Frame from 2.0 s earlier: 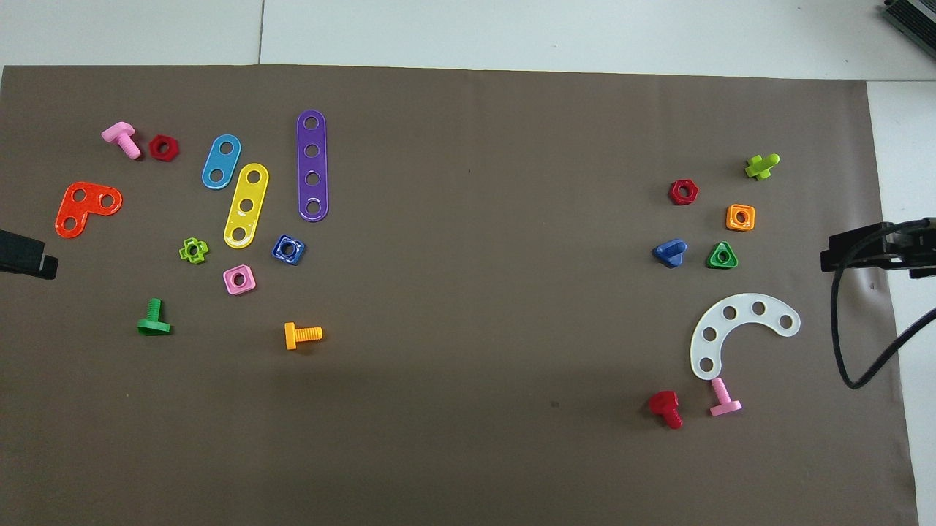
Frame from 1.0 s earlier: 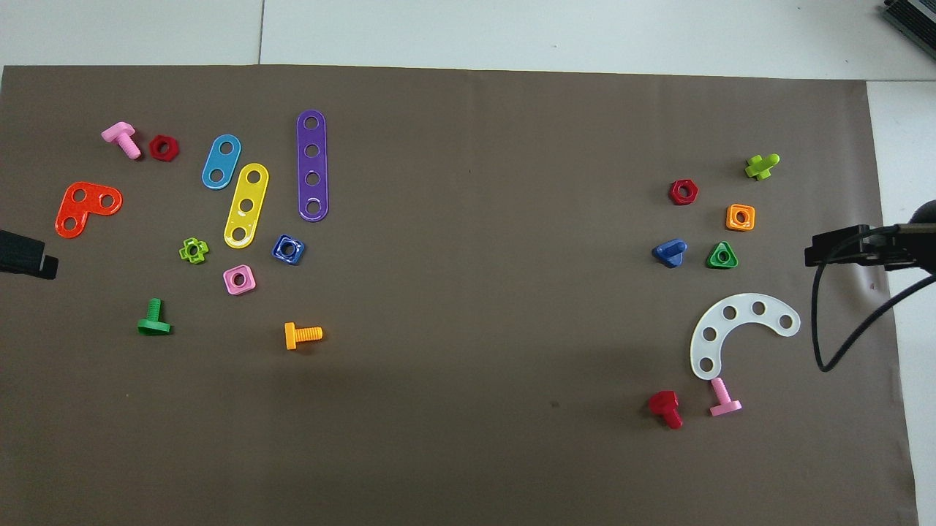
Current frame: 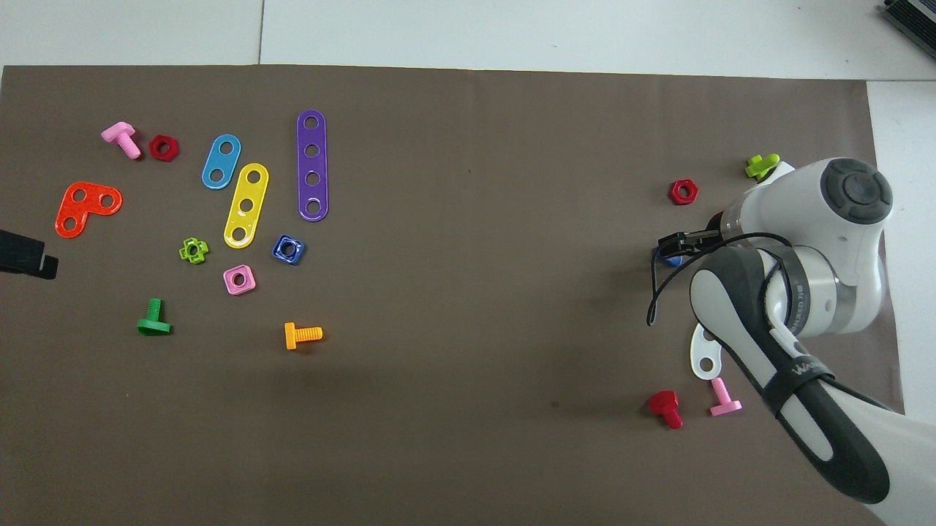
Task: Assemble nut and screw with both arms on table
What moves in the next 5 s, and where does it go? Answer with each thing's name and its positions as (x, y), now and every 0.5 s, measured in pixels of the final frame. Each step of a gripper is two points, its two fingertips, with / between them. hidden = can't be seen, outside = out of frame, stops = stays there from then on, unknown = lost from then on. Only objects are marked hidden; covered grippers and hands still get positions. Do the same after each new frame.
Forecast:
blue triangular-head screw: (670, 253) (670, 253) (670, 253) (670, 253) (670, 253) (666, 243) (615, 231) (513, 240) hidden hidden (458, 269)
robot's right gripper: (720, 248)/(667, 252) (703, 242)/(656, 247) (693, 247)/(662, 250) (686, 250)/(666, 252) (681, 251)/(671, 253) (702, 231)/(691, 232) (612, 232)/(600, 232) (500, 242)/(489, 241) (459, 268)/(449, 267) (474, 271)/(446, 268) (515, 229)/(460, 215)

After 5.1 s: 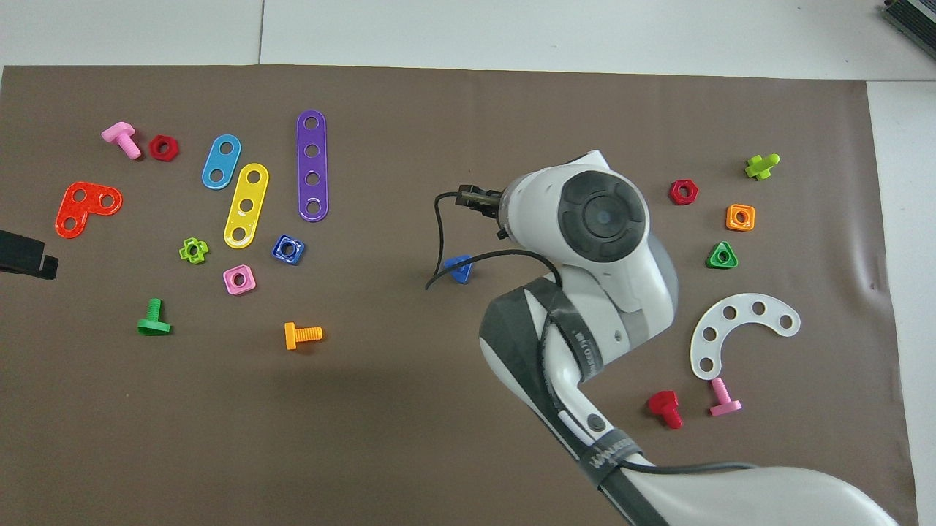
robot's left gripper: (33, 265)/outside (33, 265)/outside (33, 265)/outside (33, 265)/outside (33, 265)/outside (33, 272)/outside (89, 243)/(5, 238) (194, 219)/(127, 210) (268, 228)/(213, 216) (309, 249)/(260, 235) (310, 249)/(262, 234)
robot's right gripper: (549, 210)/(493, 190) (732, 182)/(667, 162) (879, 219)/(803, 213) (917, 251)/(839, 248) (901, 254)/(824, 253) (901, 254)/(824, 253) (893, 257)/(818, 252) (894, 261)/(819, 255) stops

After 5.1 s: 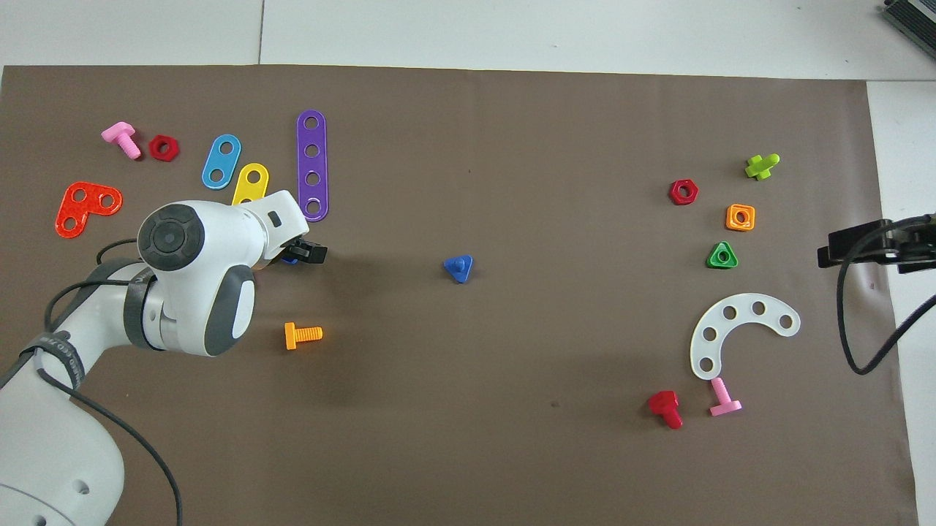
blue square nut: (288, 250) (292, 251) (301, 238) (347, 216) hidden hidden hidden hidden (459, 264) stops
robot's left gripper: (309, 248)/(261, 234) (299, 249)/(266, 240) (297, 231)/(272, 225) (347, 204)/(319, 200) (434, 222)/(406, 221) (460, 244)/(432, 243) (468, 254)/(441, 253) (467, 258)/(441, 257) (474, 259)/(422, 258) (401, 231)/(343, 235) (265, 229)/(201, 226)
robot's right gripper: (899, 264)/(824, 258) (903, 267)/(827, 262) (908, 263)/(828, 261) (911, 259)/(830, 258) (911, 260)/(830, 258) (907, 259)/(826, 258) (906, 260)/(825, 259) (904, 261)/(824, 260) (904, 261)/(824, 260) (904, 261)/(824, 260) (921, 262)/(838, 261)

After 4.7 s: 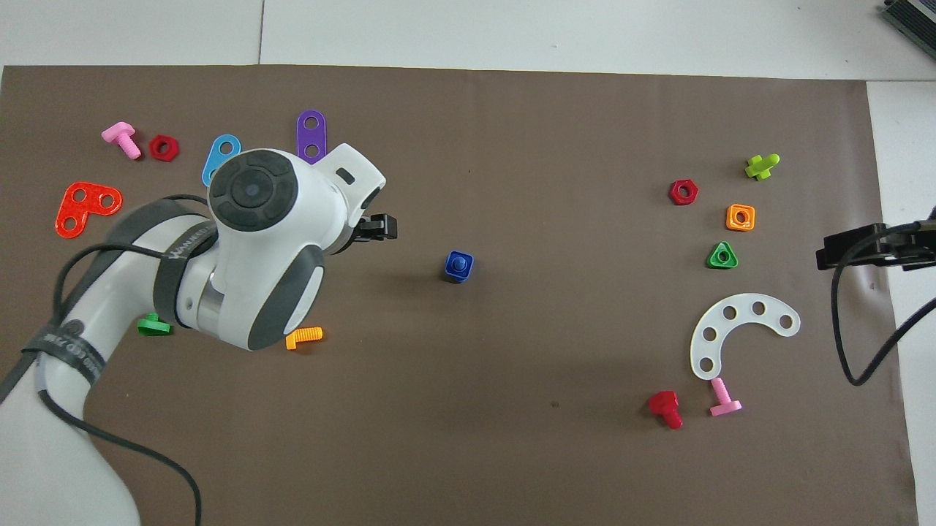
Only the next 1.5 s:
robot's left gripper: (344, 232)/(284, 233) (197, 227)/(128, 223) (52, 219)/outside (35, 225)/outside
robot's right gripper: (905, 261)/(824, 260) (924, 262)/(840, 261) stops

